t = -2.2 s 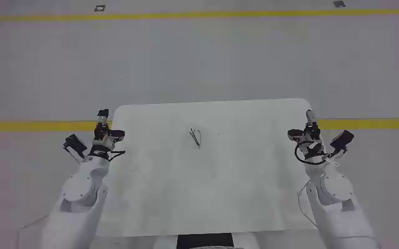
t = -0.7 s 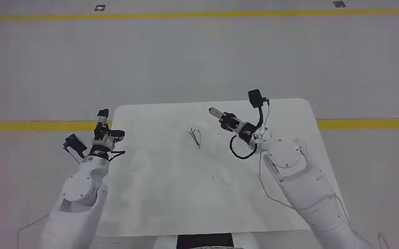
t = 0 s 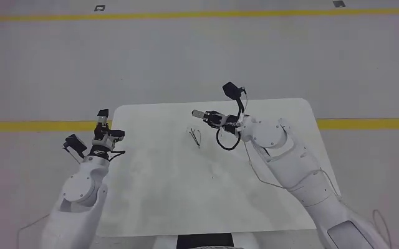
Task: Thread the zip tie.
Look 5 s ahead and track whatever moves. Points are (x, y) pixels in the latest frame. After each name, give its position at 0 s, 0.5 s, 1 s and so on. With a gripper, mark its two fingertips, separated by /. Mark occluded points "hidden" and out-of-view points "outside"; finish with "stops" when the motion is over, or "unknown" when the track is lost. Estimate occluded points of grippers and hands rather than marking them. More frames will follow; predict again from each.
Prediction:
robot's right gripper: (191, 112)/(212, 120) (173, 128)/(202, 122) (173, 131)/(202, 124) (170, 139)/(200, 133) (171, 140)/(201, 132) (171, 139)/(201, 130) (175, 135)/(203, 125) (188, 134)/(189, 134) (189, 138)/(190, 138) (189, 143)/(189, 143) (190, 150)/(191, 150)

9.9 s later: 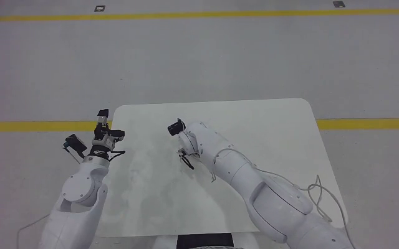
black zip tie: hidden hidden hidden (192, 147) (188, 143) (183, 139) (179, 133) (176, 123) (172, 119) (167, 117) (165, 119)
robot's left gripper: (119, 132)/(104, 110) (119, 132)/(104, 110) (119, 132)/(104, 110) (119, 132)/(104, 110) (119, 132)/(104, 110) (119, 132)/(104, 110) (119, 132)/(104, 110) (129, 132)/(114, 113) (143, 139)/(126, 121) (155, 135)/(137, 119) (156, 134)/(142, 119)
robot's right gripper: (188, 153)/(193, 150) (191, 152)/(191, 151) (189, 148)/(190, 148) (189, 143)/(190, 143) (187, 141)/(188, 141) (181, 136)/(181, 136) (179, 134)/(179, 134) (175, 122)/(175, 123) (171, 116)/(171, 116) (167, 113)/(167, 114) (165, 115)/(165, 115)

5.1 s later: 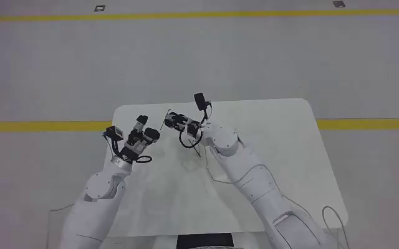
black zip tie: (165, 120) (165, 118) (165, 116) (164, 115) (163, 115) (163, 115) (163, 116) (163, 116) (162, 118) (159, 125) (158, 131)
robot's left gripper: (156, 131)/(144, 117) (156, 130)/(147, 117) (158, 125)/(155, 117) (163, 124)/(160, 117) (163, 123)/(161, 118) (163, 121)/(161, 118) (162, 120)/(162, 119) (161, 120)/(161, 120) (160, 122)/(160, 122) (157, 127)/(157, 127) (149, 140)/(149, 140)
robot's right gripper: (165, 116)/(165, 116) (164, 116)/(165, 116) (165, 112)/(165, 112) (163, 113)/(163, 113) (162, 111)/(162, 112) (163, 111)/(163, 111) (163, 112)/(164, 112) (164, 112)/(164, 112) (171, 106)/(174, 123) (175, 106)/(176, 128) (188, 106)/(176, 135)

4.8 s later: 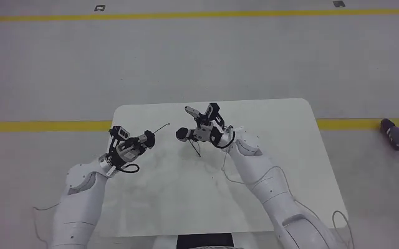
black zip tie: (158, 130) (157, 133) (157, 136) (156, 139) (158, 141) (159, 141) (160, 141) (159, 141) (165, 135) (164, 132) (161, 135)
robot's left gripper: (154, 134)/(154, 134) (150, 139)/(149, 139) (151, 145)/(151, 145) (151, 144)/(151, 144) (153, 145)/(153, 145) (154, 146)/(154, 146) (153, 145)/(153, 145) (153, 144)/(153, 144) (160, 149)/(143, 135) (158, 148)/(136, 131) (157, 147)/(137, 130)
robot's right gripper: (187, 106)/(176, 134) (188, 108)/(174, 137) (181, 116)/(170, 138) (174, 125)/(169, 138) (169, 131)/(167, 138) (169, 132)/(167, 138) (170, 131)/(168, 138) (170, 135)/(169, 135) (173, 128)/(173, 129) (175, 127)/(175, 127) (171, 130)/(171, 130)

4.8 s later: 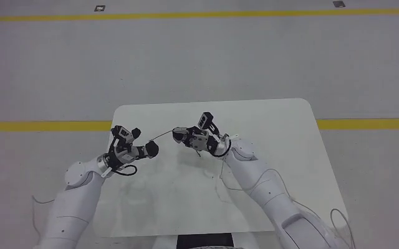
black zip tie: (161, 134) (160, 135) (156, 141) (153, 144) (151, 147) (151, 149) (151, 150) (151, 150) (150, 150) (149, 150) (140, 143)
robot's left gripper: (158, 148)/(138, 131) (157, 146)/(137, 130) (161, 149)/(140, 132) (163, 150)/(142, 133) (162, 147)/(150, 136) (163, 148)/(156, 141) (161, 148)/(158, 144) (160, 148)/(159, 146) (160, 147)/(160, 147) (156, 147)/(156, 147) (156, 145)/(156, 145)
robot's right gripper: (173, 129)/(172, 129) (171, 130)/(171, 130) (166, 136)/(165, 137) (163, 138)/(163, 138) (161, 143)/(161, 143) (161, 145)/(161, 145) (162, 146)/(162, 146) (161, 147)/(161, 147) (160, 148)/(160, 149) (171, 130)/(173, 147) (175, 127)/(176, 147)

